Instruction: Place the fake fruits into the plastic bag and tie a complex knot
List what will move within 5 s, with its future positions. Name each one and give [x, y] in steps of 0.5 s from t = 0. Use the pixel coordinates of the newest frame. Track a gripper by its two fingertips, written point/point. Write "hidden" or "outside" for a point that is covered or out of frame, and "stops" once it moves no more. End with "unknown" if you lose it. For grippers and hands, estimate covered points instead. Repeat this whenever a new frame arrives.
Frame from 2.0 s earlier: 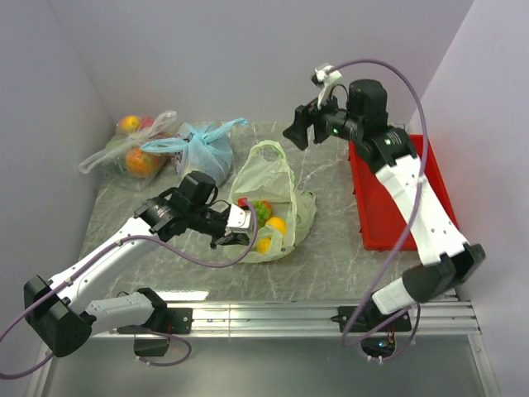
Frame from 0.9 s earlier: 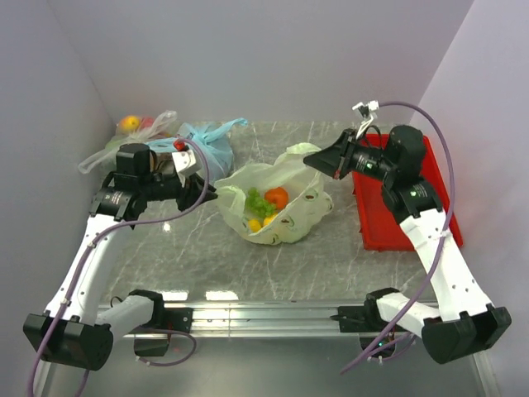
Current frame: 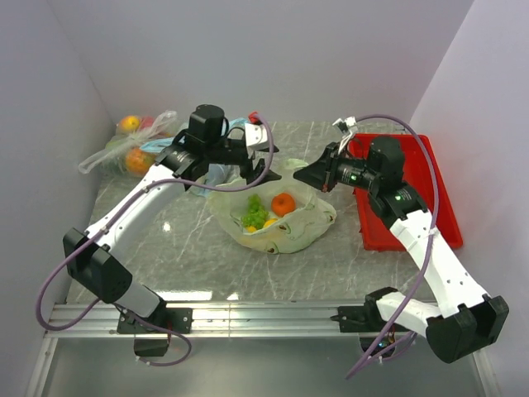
light green avocado-print plastic bag: [273, 210] [273, 211] [273, 213] [274, 216] [281, 219] [284, 220] [285, 220] [284, 221] [282, 224] stops
robot's left gripper: [279, 152]/[282, 177] [295, 168]/[295, 168] [296, 174]/[296, 174] [302, 168]/[302, 168] [276, 173]/[278, 196] [292, 192]/[300, 216] [299, 188]/[311, 207] [309, 198]/[309, 198] [300, 216]/[300, 216] [293, 169]/[299, 193] [261, 187]/[267, 216]
robot's right gripper: [294, 174]/[294, 174] [290, 181]/[299, 174] [291, 187]/[303, 160] [272, 182]/[276, 170] [288, 183]/[288, 183] [295, 182]/[295, 182] [297, 181]/[297, 181] [302, 180]/[302, 180] [305, 209]/[305, 209] [304, 198]/[304, 198] [305, 198]/[305, 198]

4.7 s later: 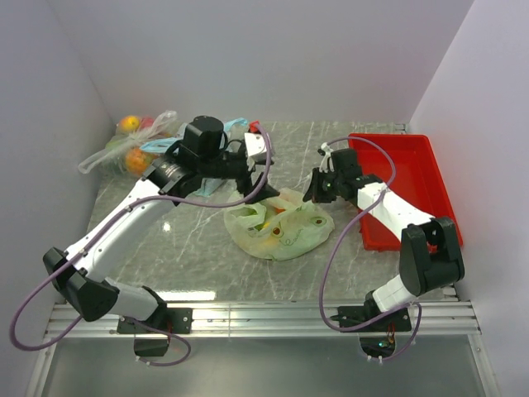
robot's left gripper: [274, 165]/[280, 193] [263, 194]/[267, 224] [259, 206]/[260, 208] [262, 205]/[262, 205] [267, 202]/[267, 202] [267, 208]/[267, 208] [267, 207]/[267, 207] [267, 205]/[267, 205] [267, 191]/[267, 191] [267, 188]/[267, 188] [263, 185]/[263, 185]
robot's right gripper: [304, 199]/[304, 199] [305, 198]/[305, 198] [303, 196]/[305, 195] [300, 174]/[319, 163] [319, 175]/[325, 174] [305, 198]/[314, 202] [307, 185]/[320, 193] [325, 169]/[339, 169] [268, 204]/[278, 184] [243, 210]/[253, 187] [242, 203]/[243, 202]

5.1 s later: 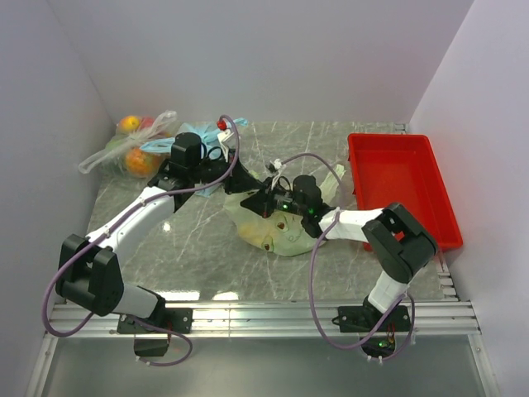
robot's left gripper: [262, 185]/[262, 185] [226, 166]/[237, 177] [231, 190]/[241, 204] [248, 197]/[248, 198] [250, 198]/[250, 198] [245, 200]/[245, 200] [246, 198]/[246, 198] [246, 196]/[246, 196] [248, 195]/[248, 195] [265, 204]/[265, 204] [274, 207]/[274, 207]
robot's right gripper: [241, 202]/[241, 202] [237, 208]/[237, 208] [237, 209]/[237, 209] [237, 209]/[237, 209] [237, 210]/[240, 210] [242, 204]/[255, 194] [320, 196]/[337, 180] [315, 217]/[329, 204] [295, 199]/[305, 186] [286, 190]/[286, 190] [279, 215]/[279, 208]

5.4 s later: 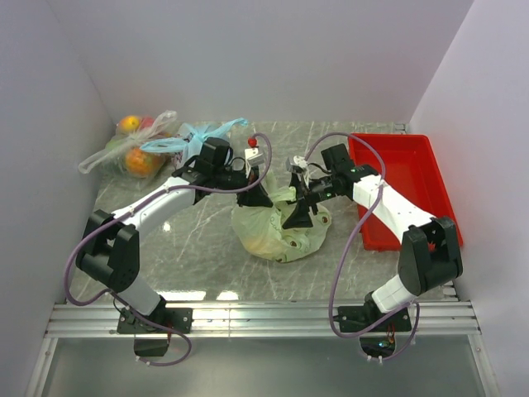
light green avocado-print plastic bag: [280, 224] [279, 227] [279, 227] [279, 227] [280, 226] [285, 222] [290, 217] [293, 214] [294, 214] [296, 214] [298, 214]
robot's left gripper: [273, 205]/[273, 205] [276, 209]/[276, 209] [264, 196]/[265, 201] [256, 164]/[262, 169] [264, 175]/[264, 175] [288, 216]/[288, 216] [287, 213]/[287, 213] [272, 196]/[272, 196] [275, 213]/[275, 213] [290, 206]/[290, 206] [290, 209]/[290, 209]
robot's right gripper: [282, 226]/[279, 206] [275, 214]/[274, 198] [274, 202]/[274, 202] [274, 204]/[274, 204] [275, 202]/[275, 202] [274, 200]/[274, 200] [287, 203]/[287, 203] [283, 196]/[283, 196] [283, 196]/[283, 196] [285, 196]/[285, 196] [284, 189]/[300, 188]

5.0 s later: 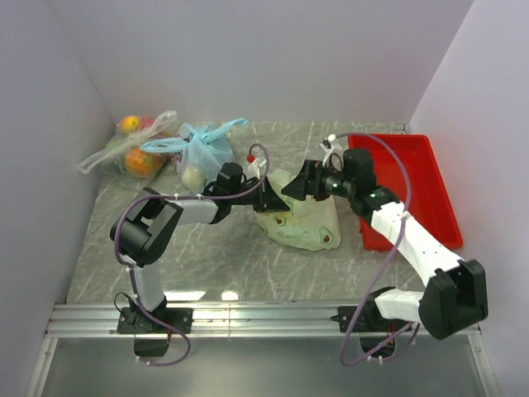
light green avocado-print plastic bag: [298, 214] [299, 213] [298, 221] [291, 227] [293, 227] [292, 227] [292, 229] [291, 237] stops
robot's left gripper: [290, 209]/[290, 209] [291, 212]/[291, 212] [298, 211]/[298, 211] [291, 212]/[291, 212] [289, 215]/[289, 215] [288, 218]/[288, 218] [287, 218]/[287, 218] [293, 224]/[293, 224] [299, 217]/[299, 217] stops
robot's right gripper: [282, 190]/[298, 189] [311, 181]/[320, 179] [287, 222]/[299, 224] [278, 216]/[289, 219] [304, 195]/[308, 195] [311, 180]/[313, 180] [297, 195]/[306, 192] [290, 224]/[300, 219] [279, 223]/[290, 220] [303, 196]/[313, 190] [302, 215]/[312, 211]

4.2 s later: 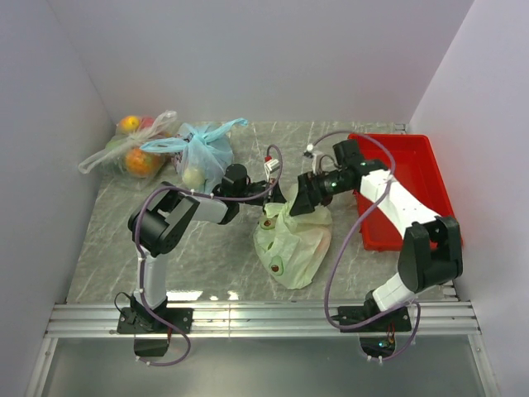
robot's left gripper: [298, 217]/[298, 217] [298, 218]/[298, 218] [299, 219]/[299, 219] [302, 217]/[302, 217] [301, 213]/[301, 213] [301, 214]/[301, 214] [302, 215]/[302, 215] [301, 215]/[301, 215] [279, 200]/[281, 201] [260, 203]/[264, 221] [274, 200]/[277, 223]
robot's right gripper: [290, 213]/[302, 207] [311, 198]/[315, 196] [291, 217]/[301, 212] [277, 211]/[287, 210] [279, 212]/[289, 207] [302, 205]/[308, 202] [297, 216]/[304, 213] [301, 215]/[301, 215] [303, 211]/[303, 211] [301, 210]/[301, 210] [296, 213]/[296, 213]

